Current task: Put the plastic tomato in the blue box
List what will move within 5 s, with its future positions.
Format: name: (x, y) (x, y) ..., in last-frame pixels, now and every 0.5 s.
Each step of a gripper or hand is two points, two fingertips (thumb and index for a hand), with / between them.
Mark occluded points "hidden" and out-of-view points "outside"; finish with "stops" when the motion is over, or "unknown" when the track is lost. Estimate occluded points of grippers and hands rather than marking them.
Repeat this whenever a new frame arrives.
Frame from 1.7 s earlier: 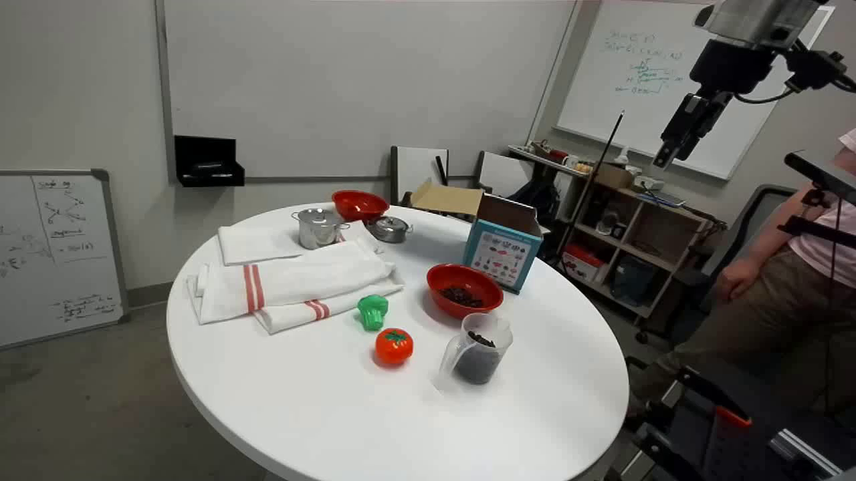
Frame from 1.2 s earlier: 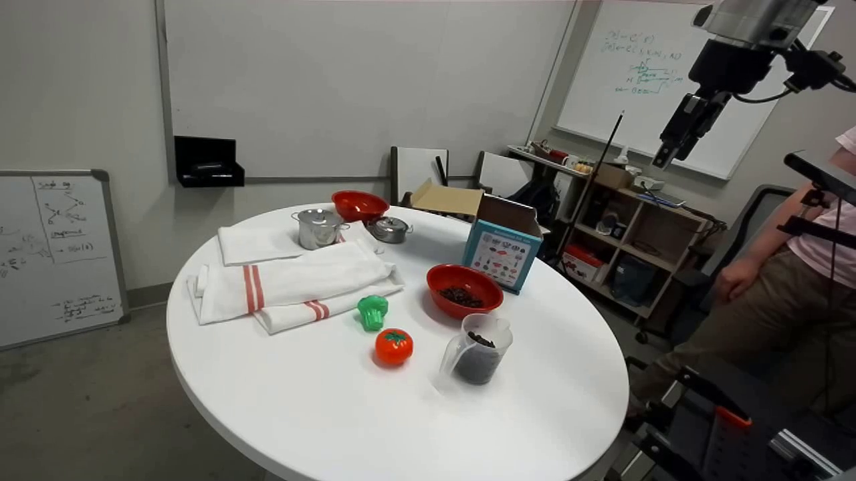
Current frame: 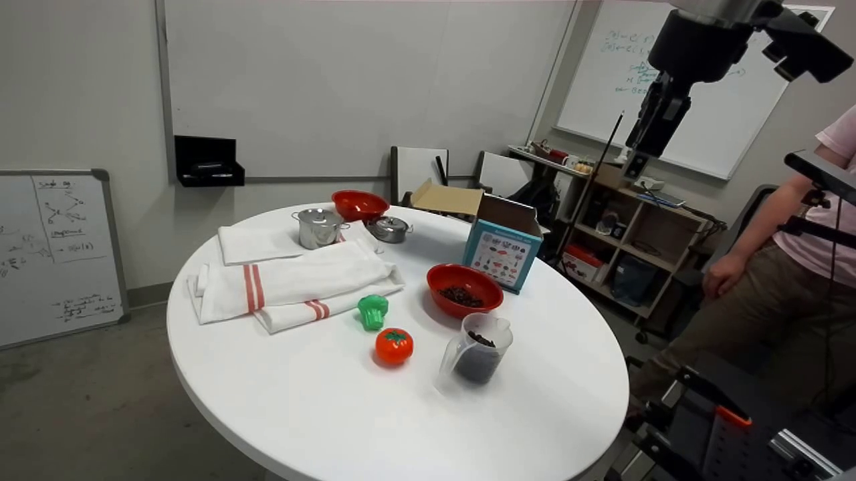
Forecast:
gripper: (631, 149)/(625, 179) (627, 151)/(623, 182) (569, 169)/(571, 203) (513, 186)/(504, 215) (496, 197)/(479, 224) (494, 203)/(478, 231) (486, 214)/(468, 241) (468, 248)/(449, 273) (459, 272)/(438, 295) (459, 270)/(437, 294) (459, 279)/(439, 305)

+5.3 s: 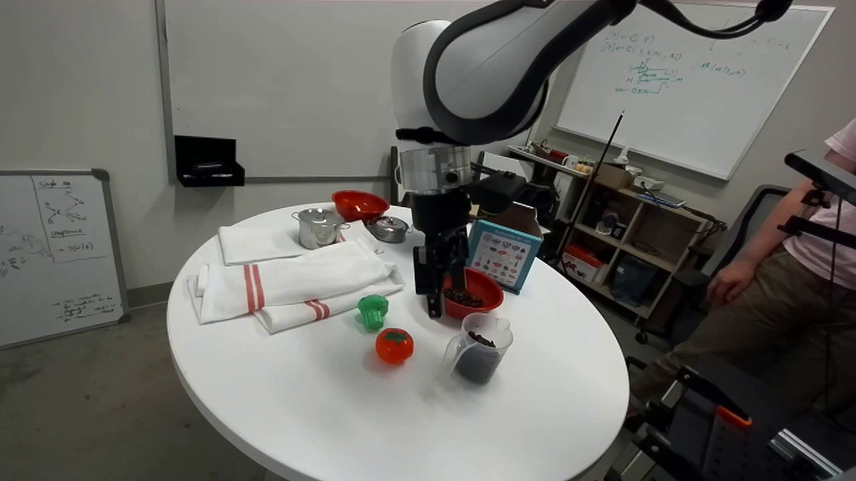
gripper: (459, 293)/(439, 320) (440, 303)/(415, 330) (419, 302)/(392, 329) (417, 305)/(390, 332) (423, 320)/(397, 348) (421, 325)/(396, 354) (422, 325)/(397, 354) (415, 328)/(400, 345) (408, 327)/(403, 332) (414, 322)/(398, 341) (418, 315)/(392, 343)

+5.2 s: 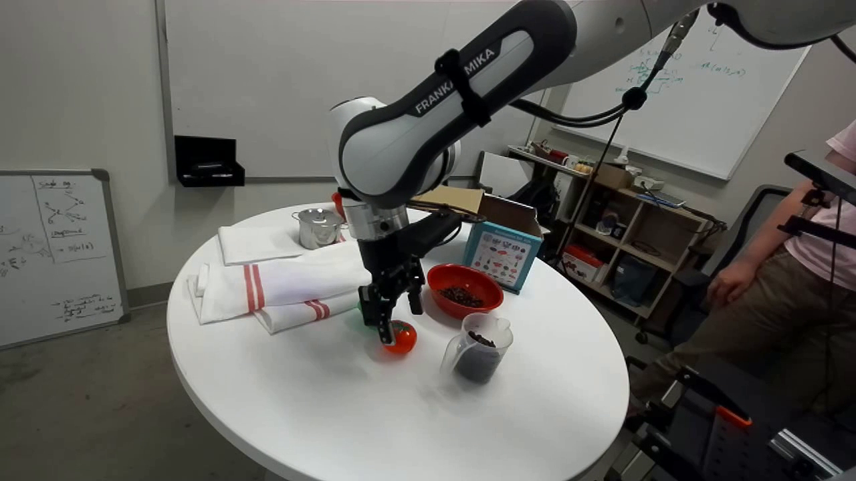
red plastic tomato: (397, 338) (397, 338) (397, 338) (401, 338) (398, 337) (412, 296) (456, 239) (502, 189) (535, 184) (514, 203) (490, 203)
gripper: (418, 316)/(392, 344) (419, 318)/(393, 347) (417, 320)/(391, 348) (413, 335)/(396, 355) (409, 336)/(393, 356) (420, 299)/(405, 318) (455, 235)/(441, 252) (513, 192)/(495, 201) (550, 186)/(530, 189) (519, 215)/(499, 223) (501, 209)/(479, 216)

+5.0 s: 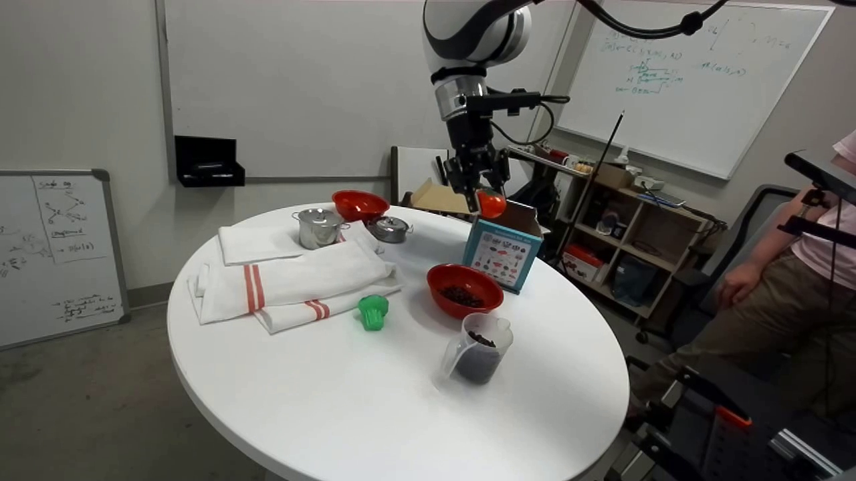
red plastic tomato: (490, 203) (511, 183) (515, 187) (507, 186) (512, 187) (516, 189) (528, 188) (539, 185) (538, 185) (544, 192) (547, 204)
gripper: (501, 209)/(479, 216) (522, 192)/(499, 192) (527, 198)/(502, 192) (518, 196)/(493, 188) (499, 209)/(471, 203) (504, 206)/(476, 200) (547, 198)/(520, 192) (551, 195)/(525, 188) (550, 195)/(525, 188) (557, 204)/(531, 198) (567, 220)/(542, 212)

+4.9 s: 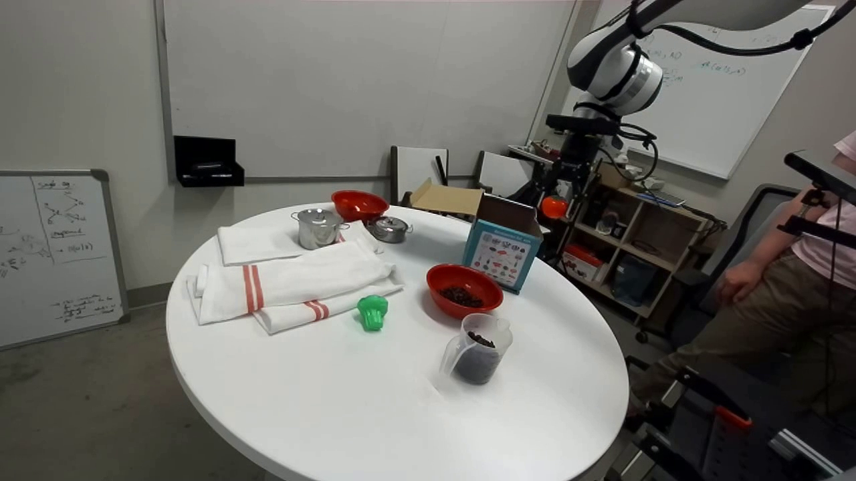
red plastic tomato: (554, 207) (530, 196) (485, 186) (487, 192) (493, 207) hidden hidden hidden hidden hidden hidden
human hand: (734, 301)/(721, 305) (732, 297)/(718, 301) (732, 294)/(718, 298) (733, 295)/(719, 299) (733, 295)/(720, 299) (728, 292)/(715, 296) (704, 287)/(693, 289) (683, 288)/(673, 290) (700, 291)/(689, 294) (726, 294)/(714, 299) (733, 285)/(722, 289)
gripper: (566, 218)/(541, 211) (544, 208)/(522, 200) (491, 195)/(473, 188) (493, 200)/(478, 194) (502, 213)/(487, 209) (506, 239)/(491, 236) (510, 249)/(495, 247) (515, 253)/(492, 250) (516, 237)/(492, 235) (526, 214)/(496, 211) (563, 196)/(524, 197)

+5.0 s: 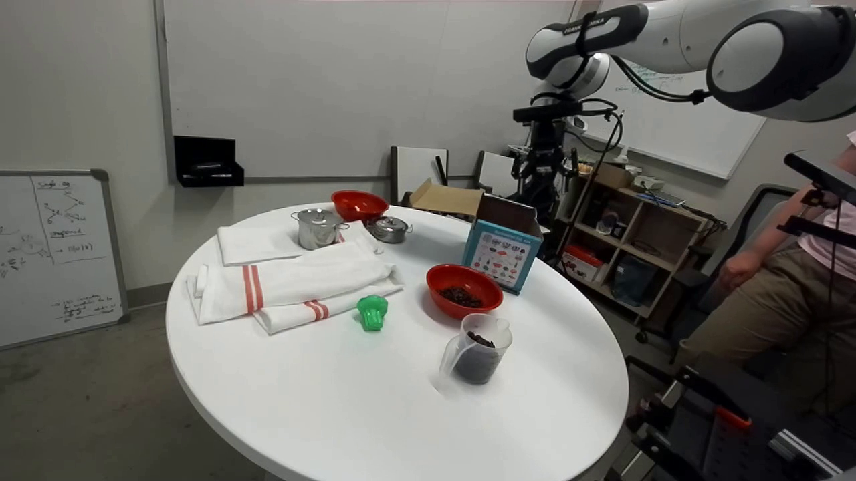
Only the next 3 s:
human hand: (733, 285)/(722, 289) (737, 294)/(729, 298) stops
gripper: (563, 196)/(524, 197) (597, 185)/(557, 191) (598, 187)/(561, 195) (600, 186)/(566, 196) (591, 189)/(567, 198) (572, 195)/(559, 204) (568, 206)/(558, 215)

